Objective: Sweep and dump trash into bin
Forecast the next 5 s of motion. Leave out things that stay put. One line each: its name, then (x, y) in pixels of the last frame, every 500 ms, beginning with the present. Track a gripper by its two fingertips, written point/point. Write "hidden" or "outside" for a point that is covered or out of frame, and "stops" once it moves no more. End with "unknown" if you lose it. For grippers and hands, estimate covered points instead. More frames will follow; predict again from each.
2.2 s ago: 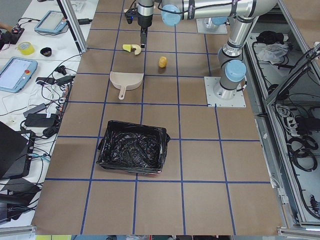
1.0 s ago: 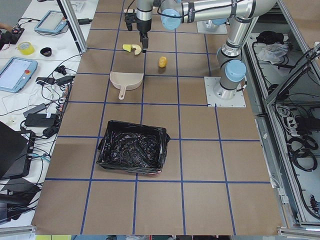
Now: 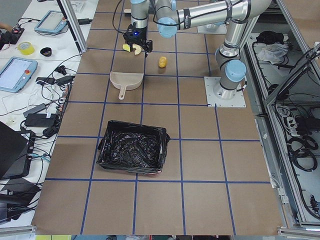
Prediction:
left gripper: (146, 56)/(131, 51) (141, 66)/(126, 62) (136, 75)/(120, 74) (131, 82)/(116, 83) (128, 89)/(113, 89) (128, 90)/(113, 91) (128, 91)/(114, 91) (128, 91)/(115, 92) (127, 92)/(116, 92) (125, 92)/(117, 93) (124, 93)/(118, 93)

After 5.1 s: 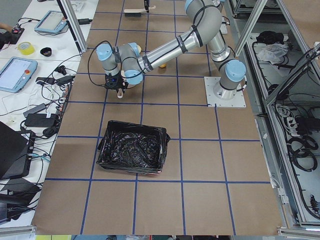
beige dustpan: (126, 82) (127, 75) (129, 69) (129, 65) (129, 65) (129, 65) (129, 65) (129, 63) (129, 62) stops
hand brush with black bristles: (137, 11) (137, 11) (137, 11) (137, 11) (137, 11) (137, 11) (134, 13) (135, 19) (137, 26) (139, 33) (143, 42)
left gripper: (123, 93)/(118, 93) (125, 86)/(120, 86) (126, 78)/(122, 79) (127, 74)/(122, 75) (126, 74)/(122, 75) (126, 74)/(121, 74) (126, 71)/(121, 72) (126, 69)/(121, 70) (126, 68)/(121, 68) stops
right gripper: (148, 13)/(147, 8) (148, 12)/(147, 8) (148, 12)/(147, 8) (148, 12)/(147, 8) (148, 11)/(147, 8) (148, 11)/(147, 8) (145, 14)/(145, 11) (147, 21)/(146, 17) (149, 28)/(148, 25) (151, 35)/(150, 32) (154, 44)/(153, 41)

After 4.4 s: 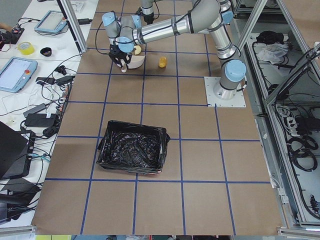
beige dustpan: (129, 61) (129, 61) (128, 59) (127, 57) (127, 54) (127, 52) (126, 52) (126, 54) (127, 60) (128, 67) (139, 77)
hand brush with black bristles: (139, 32) (142, 41) (143, 45) (143, 49) (143, 48) (142, 43) (141, 37) (143, 33) (151, 34) (159, 35) (166, 40)
left gripper: (126, 66)/(121, 67) (126, 66)/(121, 66) (125, 64)/(121, 65) (125, 62)/(120, 63) (124, 60)/(120, 61) (124, 59)/(120, 59) (124, 59)/(119, 59) (124, 62)/(119, 62) (125, 70)/(120, 70) (126, 78)/(121, 78) (139, 88)/(134, 88)
right gripper: (150, 34)/(150, 31) (153, 43)/(153, 40) (154, 48)/(153, 44) (154, 52)/(154, 48) (153, 51)/(153, 47) (153, 45)/(152, 41) (153, 38)/(152, 34) (156, 34)/(155, 30) (164, 35)/(163, 31) (172, 35)/(172, 32) (179, 40)/(179, 37)

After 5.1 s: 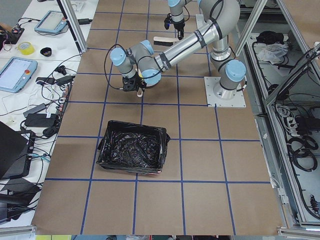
beige dustpan: (142, 79) (152, 77) (156, 77) (157, 78) (157, 76) (157, 73) (156, 69) (154, 67) (150, 66) (147, 65) (145, 70)
hand brush with black bristles: (168, 41) (171, 45) (172, 49) (173, 52) (174, 56) (175, 59) (175, 61) (173, 56) (170, 48) (167, 39) (158, 29)
orange-yellow oval bread roll: hidden (162, 62) (162, 62) (162, 62) (162, 62) (162, 63) hidden hidden hidden (149, 61) (146, 67)
left gripper: (142, 91)/(138, 91) (153, 88)/(148, 88) (158, 87)/(153, 87) (160, 88)/(155, 88) (161, 86)/(155, 86) (160, 82)/(155, 82) (158, 78)/(153, 78) (155, 77)/(150, 77) (152, 76)/(147, 76) (148, 76)/(143, 76) (145, 82)/(140, 82)
right gripper: (181, 41)/(181, 38) (183, 45)/(182, 42) (184, 49)/(184, 45) (185, 53)/(185, 49) (186, 57)/(186, 53) (187, 61)/(186, 57) (186, 63)/(186, 60) (184, 58)/(183, 55) (180, 49)/(180, 45) (177, 40)/(176, 36) (169, 29)/(168, 25)

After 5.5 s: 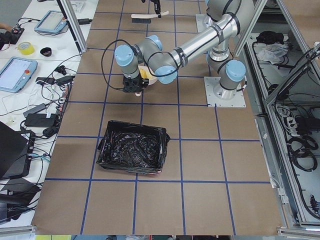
beige dustpan: (142, 76) (139, 92) (136, 108) (133, 122) (131, 134) (129, 146) (128, 149) (127, 151) (125, 153) (121, 156) (121, 156)
hand brush with black bristles: (147, 17) (142, 14) (138, 11) stops
curved croissant piece: (145, 75) (143, 91) (141, 108) hidden hidden hidden hidden hidden (141, 151) (136, 155) (140, 148)
orange-yellow oval bread roll: (142, 74) (140, 90) (138, 107) (137, 121) (137, 132) (137, 143) (137, 146) (137, 149) (137, 151) (132, 154) (129, 145)
left gripper: (141, 90)/(135, 90) (138, 109)/(132, 109) (135, 129)/(129, 129) (133, 145)/(127, 145) (132, 158)/(126, 158) (130, 172)/(124, 172) (128, 175)/(122, 175) (126, 178)/(119, 178) (124, 181)/(117, 181) (120, 181)/(113, 181) (119, 170)/(111, 170)
right gripper: (159, 17)/(159, 14) (154, 14)/(154, 11) (149, 11)/(149, 8) stops

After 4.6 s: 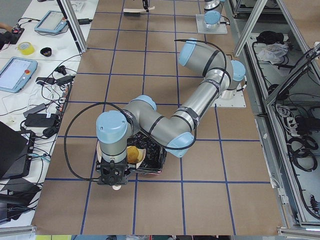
beige dustpan: (121, 157) (121, 156) (121, 156) (105, 159) (107, 156) (117, 151) (125, 140) (130, 124) (129, 109) (126, 94) (121, 89)
yellow sponge piece: hidden hidden (124, 147) (112, 154) (111, 157) (116, 159) stops
curved croissant piece: (135, 156) (141, 146) (146, 137) stops
orange-yellow oval bread roll: (131, 154) (129, 144) (126, 135) stops
left gripper: (120, 181)/(113, 181) (119, 169)/(110, 168) (117, 157)/(107, 156) (113, 159)/(102, 159) (116, 156)/(105, 156) (122, 151)/(110, 151) (123, 141)/(113, 140) (118, 125)/(112, 123) (115, 112)/(109, 110) (111, 100)/(106, 99) (111, 98)/(106, 98)

